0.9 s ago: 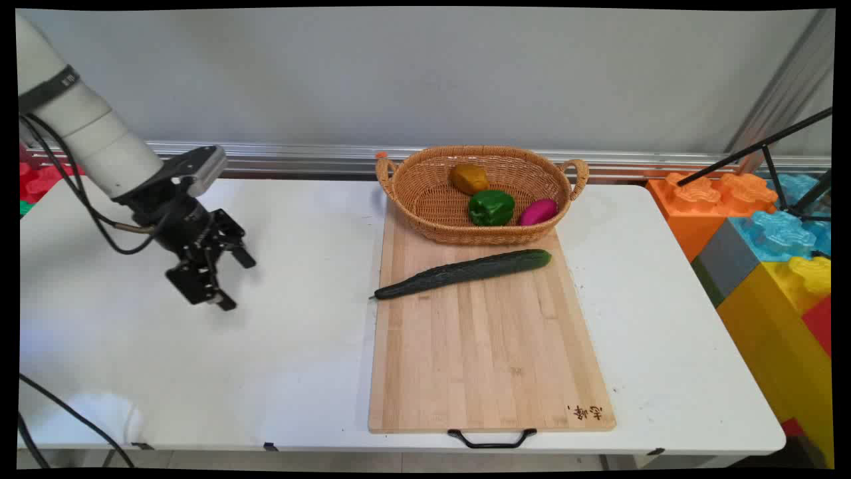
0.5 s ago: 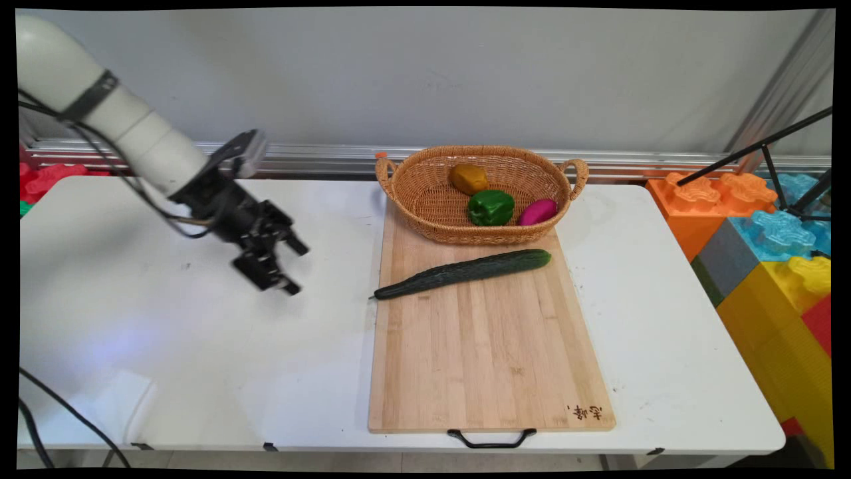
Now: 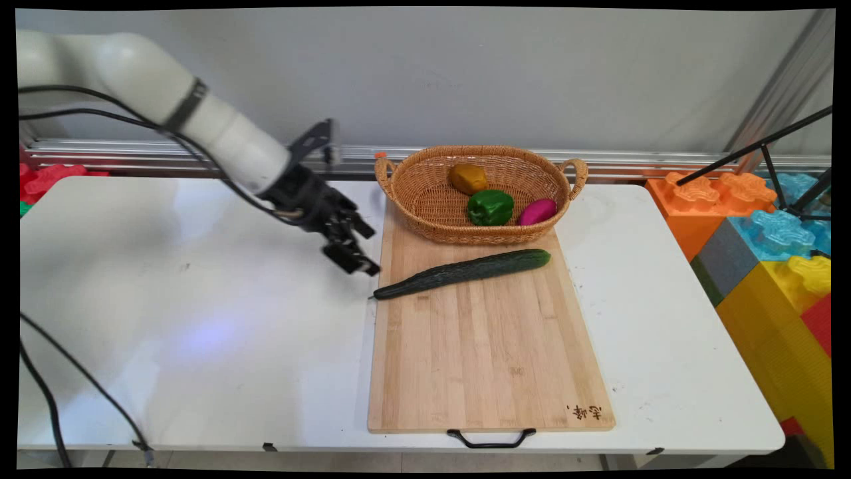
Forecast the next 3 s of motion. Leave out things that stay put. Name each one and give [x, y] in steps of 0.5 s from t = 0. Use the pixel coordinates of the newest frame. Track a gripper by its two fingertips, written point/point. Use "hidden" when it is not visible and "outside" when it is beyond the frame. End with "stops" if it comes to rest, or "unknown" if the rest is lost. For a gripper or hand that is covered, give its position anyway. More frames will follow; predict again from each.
green cucumber: [463, 270] [463, 270] [463, 269] [462, 270] [473, 250] [512, 191] [502, 158]
black robot gripper: [374, 271]/[371, 234] [414, 280]/[410, 246] [429, 282]/[433, 265] [429, 281]/[434, 266] [441, 261]/[448, 247] [475, 206]/[482, 193] [473, 172]/[478, 160]

